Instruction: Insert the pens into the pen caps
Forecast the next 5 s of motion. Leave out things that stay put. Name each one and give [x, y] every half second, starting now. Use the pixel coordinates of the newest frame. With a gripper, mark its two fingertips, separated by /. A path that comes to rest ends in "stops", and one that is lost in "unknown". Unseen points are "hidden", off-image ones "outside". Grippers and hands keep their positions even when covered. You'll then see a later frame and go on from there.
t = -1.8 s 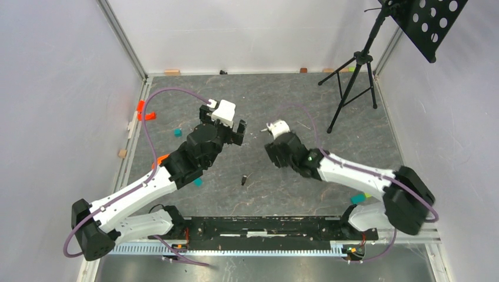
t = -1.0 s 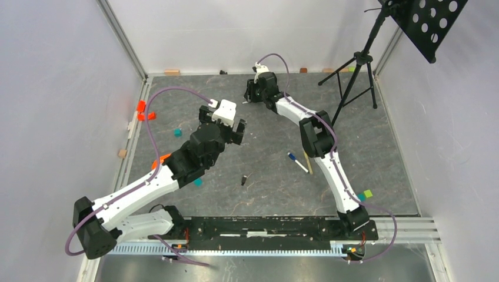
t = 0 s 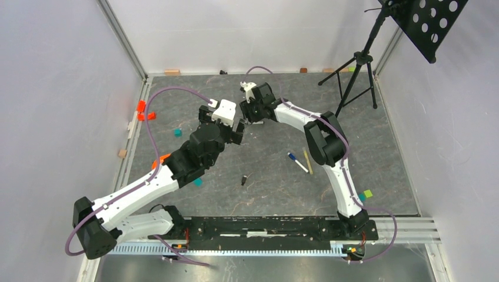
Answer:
white marker pen: [255, 123] [254, 134] [253, 140] [253, 141] [257, 149] hidden hidden [259, 161] [259, 161] [260, 161] hidden
robot's left gripper: [216, 113]/[241, 121] [216, 113]/[240, 121] [205, 109]/[232, 115] [204, 108]/[231, 114] [199, 108]/[226, 113] [195, 108]/[222, 113] [192, 111]/[219, 116] [188, 134]/[213, 136] [216, 165]/[236, 162] [250, 167]/[267, 155] [260, 165]/[267, 153]
robot's right gripper: [246, 120]/[254, 116] [253, 129]/[261, 117] [254, 143]/[257, 134] [257, 141]/[257, 141] [261, 149]/[261, 149] [262, 155]/[265, 149] [262, 152]/[262, 152] [266, 162]/[266, 162] [274, 154]/[275, 154] [298, 144]/[310, 144] [318, 146]/[330, 149]

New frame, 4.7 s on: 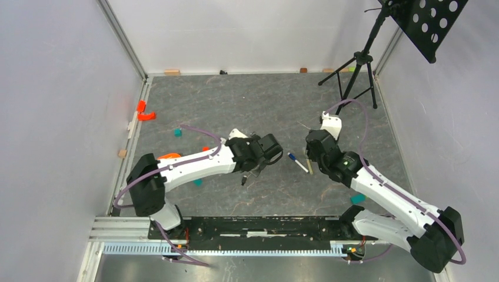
white marker pen: hidden hidden hidden hidden [257, 166] [255, 170] [259, 172] [263, 175] [263, 177] [259, 183] [265, 176]
robot's left gripper: [260, 165]/[271, 150] [258, 168]/[265, 157] [260, 165]/[266, 155] [256, 164]/[263, 160] [247, 162]/[256, 161] [255, 162]/[261, 162] [258, 165]/[266, 169] [262, 172]/[266, 174] [265, 175]/[265, 175] [260, 181]/[260, 181] [266, 175]/[266, 175]
robot's right gripper: [310, 146]/[322, 148] [320, 147]/[332, 149] [322, 148]/[333, 151] [323, 148]/[335, 150] [324, 148]/[335, 150] [320, 150]/[332, 152] [320, 151]/[332, 153] [320, 152]/[331, 153] [320, 153]/[331, 154] [311, 153]/[323, 152] [302, 155]/[311, 154]

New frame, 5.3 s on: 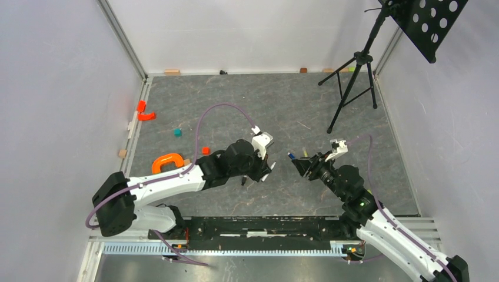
white marker pen: [268, 172] [272, 171] [273, 171] [274, 171] [275, 169] [275, 169] [276, 168] [274, 168] [264, 164] [247, 153] hidden
robot's left gripper: [271, 170]/[271, 170] [274, 169]/[274, 169] [276, 168]/[276, 168] [278, 168]/[278, 168] [268, 165]/[280, 176] [274, 172]/[279, 178] [277, 172]/[280, 175] [278, 173]/[279, 174] [267, 169]/[268, 170] [227, 145]/[229, 146] [206, 145]/[208, 146]
robot's right gripper: [292, 159]/[299, 158] [280, 159]/[285, 158] [276, 162]/[279, 161] [276, 161]/[276, 161] [277, 161]/[277, 161] [276, 162]/[276, 162] [275, 163]/[275, 163] [275, 163]/[275, 163] [280, 143]/[294, 140] [266, 156]/[280, 146] [248, 167]/[268, 163]

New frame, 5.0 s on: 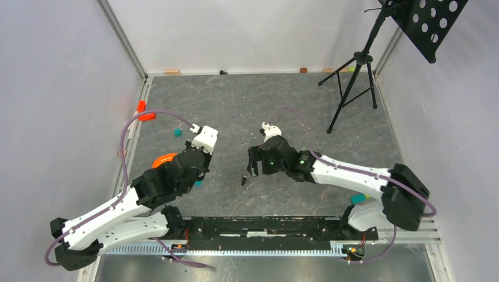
white marker pen: hidden hidden hidden hidden hidden hidden [227, 157] [240, 151] [255, 146] [258, 154] [258, 157]
black pen cap: [244, 180] [244, 180] [244, 180] [246, 181] [249, 183] [264, 172] [277, 158] [283, 144] [287, 133] [290, 134] [283, 141]
robot's left gripper: [207, 146]/[209, 146] [198, 143]/[199, 144] [197, 143]/[199, 144] [197, 143]/[199, 144] [198, 144]/[200, 144] [208, 149]/[210, 149] [227, 158]/[228, 159] [242, 161]/[243, 162] [256, 146]/[257, 148] [262, 160]/[263, 162] [261, 161]/[262, 162]
robot's right gripper: [249, 167]/[268, 162] [240, 171]/[259, 170] [240, 177]/[254, 178] [246, 179]/[248, 179] [246, 179]/[248, 179] [263, 172]/[265, 172] [277, 154]/[278, 154] [281, 148]/[282, 148] [290, 128]/[291, 128] [293, 130]/[293, 129] [282, 141]/[282, 140]

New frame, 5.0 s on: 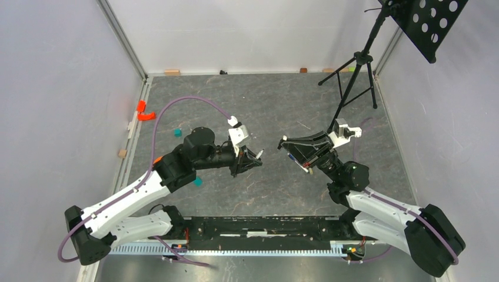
white marker pen: [258, 157] [259, 156] [258, 156] [258, 156] [258, 156] [258, 155] [257, 155] [254, 155] [248, 153] [240, 150] hidden
black pen cap: [282, 142] [270, 139] [267, 139] [266, 141] [266, 142] [265, 142] [263, 143] [261, 144] [255, 142] [246, 139] [239, 139]
robot's left gripper: [261, 161]/[262, 162] [262, 161]/[262, 163] [261, 160]/[262, 162] [261, 160]/[262, 162] [261, 160]/[262, 162] [261, 160]/[262, 161] [260, 159]/[260, 160] [257, 158]/[258, 160] [252, 156]/[253, 157] [243, 152]/[244, 153] [234, 149]/[236, 150]
robot's right gripper: [282, 141]/[281, 140] [269, 138]/[269, 137] [267, 138]/[267, 137] [266, 139]/[266, 138] [266, 140]/[266, 139] [265, 142]/[265, 141] [262, 143]/[262, 142] [260, 144]/[260, 143] [256, 145]/[256, 144] [245, 139]/[245, 139] [235, 136]/[237, 135]

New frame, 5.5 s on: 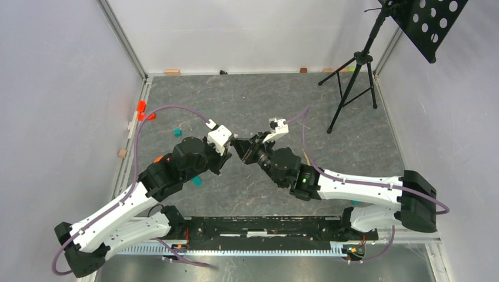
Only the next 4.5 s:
white marker pen: hidden hidden hidden [240, 163] [242, 159] [242, 160] [242, 160] hidden hidden [260, 163]
black pen cap: [234, 139] [237, 148] [240, 156] [242, 155] [243, 152] [244, 152] [244, 151] [245, 151] [250, 152] [255, 154]
robot's left gripper: [230, 152]/[231, 153] [238, 164]/[239, 166] [242, 171]/[242, 172] [247, 166]/[247, 167] [249, 161]/[249, 163] [249, 162]/[250, 164] [250, 162]/[250, 164] [244, 149]/[252, 171] [227, 133]/[244, 153] [198, 121]/[223, 130]
robot's right gripper: [232, 140]/[234, 140] [235, 156]/[236, 154] [238, 163]/[238, 161] [242, 171]/[247, 156] [247, 176]/[252, 160] [243, 165]/[248, 151] [238, 157]/[241, 150] [242, 150]/[242, 150] [264, 128]/[264, 128] [258, 145]/[258, 145]

